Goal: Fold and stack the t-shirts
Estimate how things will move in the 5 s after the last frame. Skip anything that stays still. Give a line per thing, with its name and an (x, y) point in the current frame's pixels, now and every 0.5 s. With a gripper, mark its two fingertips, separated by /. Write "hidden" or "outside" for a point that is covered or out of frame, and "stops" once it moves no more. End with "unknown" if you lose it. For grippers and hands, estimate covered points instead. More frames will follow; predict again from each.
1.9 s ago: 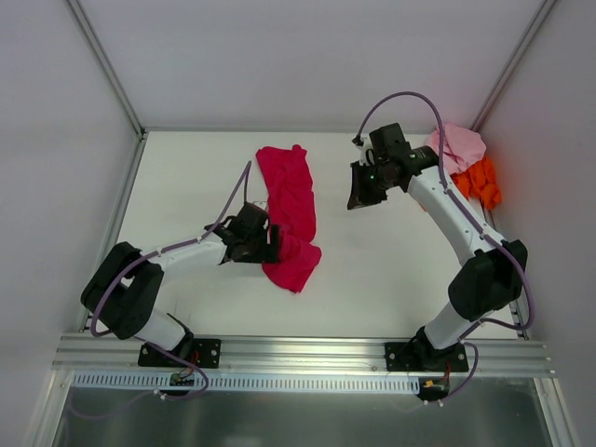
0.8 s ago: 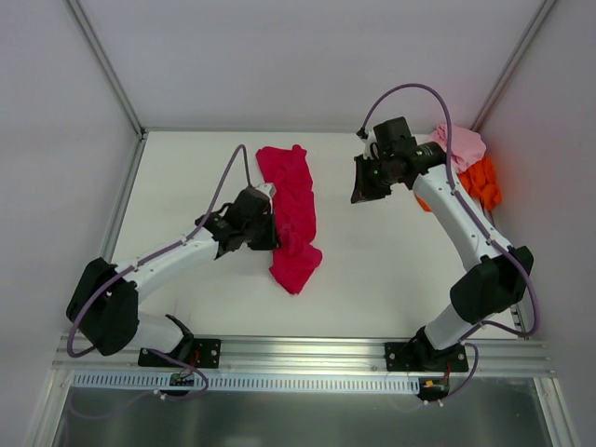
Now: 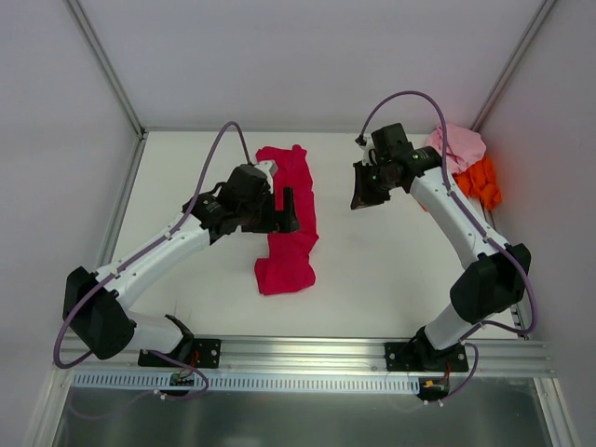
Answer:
crimson t-shirt: (289, 220) (289, 220) (288, 221) (289, 219) (291, 218) (289, 208) (287, 199) (287, 194) stops
robot's left gripper: (270, 227)/(299, 227) (265, 247)/(294, 247) (254, 271)/(284, 270) (250, 287)/(278, 283) (280, 276)/(283, 275) (280, 236)/(283, 236) (282, 234)/(286, 233) (287, 216)/(291, 216) (272, 210)/(275, 209) (263, 204)/(294, 197) (248, 196)/(279, 187)
robot's right gripper: (353, 207)/(353, 207) (353, 206)/(353, 206) (355, 202)/(355, 202) (354, 203)/(354, 203) (354, 200)/(354, 200) (353, 200)/(353, 200) (352, 204)/(352, 204) (355, 212)/(355, 212) (358, 221)/(358, 221) (357, 223)/(357, 223) (349, 224)/(349, 224)

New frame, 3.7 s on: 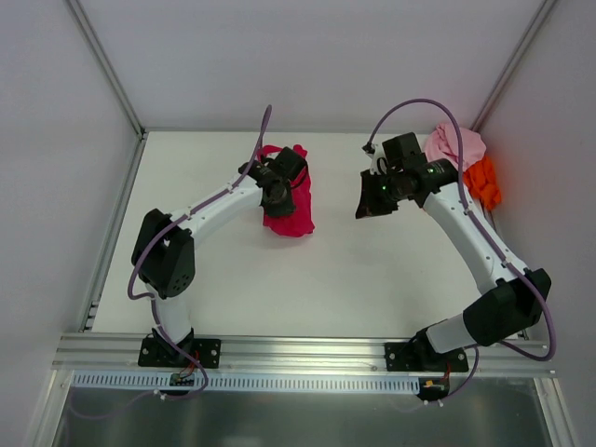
robot's left gripper: (280, 216)/(285, 215) (265, 208)/(285, 203) (257, 201)/(289, 193) (236, 199)/(267, 189) (196, 212)/(224, 193) (198, 221)/(225, 202) (201, 215)/(230, 199) (197, 216)/(227, 202) (191, 207)/(222, 196) (205, 204)/(232, 189) (212, 250)/(236, 239)
robot's right gripper: (357, 216)/(357, 216) (357, 221)/(357, 221) (357, 224)/(357, 224) (341, 224)/(341, 224) (306, 203)/(320, 202) (293, 234)/(307, 227) (361, 170)/(381, 161) (411, 158)/(437, 151) (438, 121)/(466, 121) (335, 173)/(357, 164) (300, 206)/(321, 195)

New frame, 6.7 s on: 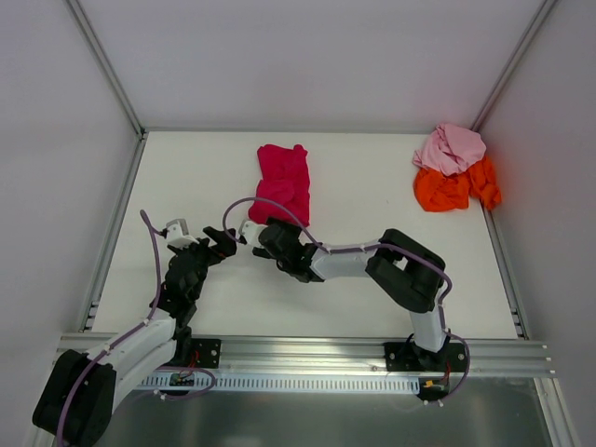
robot's right gripper: (278, 241)/(285, 224) (271, 232)/(280, 214) (267, 215)/(269, 211) (278, 207)/(278, 207) (289, 176)/(289, 176) (293, 179)/(311, 164) (296, 203)/(318, 192) (275, 225)/(291, 223) (258, 211)/(271, 212) (260, 226)/(274, 227) (255, 221)/(268, 221)

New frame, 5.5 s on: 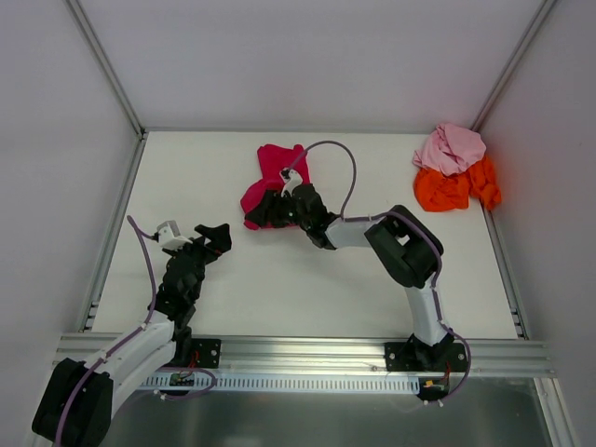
robot's right gripper: (246, 216)/(260, 215) (254, 211)/(271, 208) (266, 196)/(282, 189) (285, 168)/(288, 167) (305, 157)/(316, 155) (300, 175)/(327, 169) (304, 178)/(304, 178) (306, 186)/(306, 186) (299, 200)/(299, 200) (286, 189)/(286, 189) (284, 187)/(284, 187)

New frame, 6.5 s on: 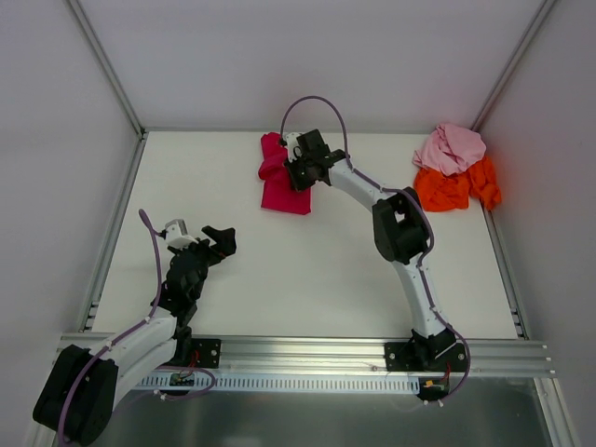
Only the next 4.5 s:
crimson t-shirt: (286, 176) (285, 181) (284, 186) (284, 191) (283, 196) (282, 201) (281, 206) (281, 211) (280, 216) (279, 220)
robot's right gripper: (292, 188)/(292, 188) (293, 199)/(293, 199) (288, 221)/(288, 221) (275, 248)/(275, 248) (280, 246)/(280, 246) (291, 209)/(291, 209) (312, 228)/(313, 228) (303, 232)/(316, 219) (292, 231)/(304, 220) (282, 226)/(292, 216)

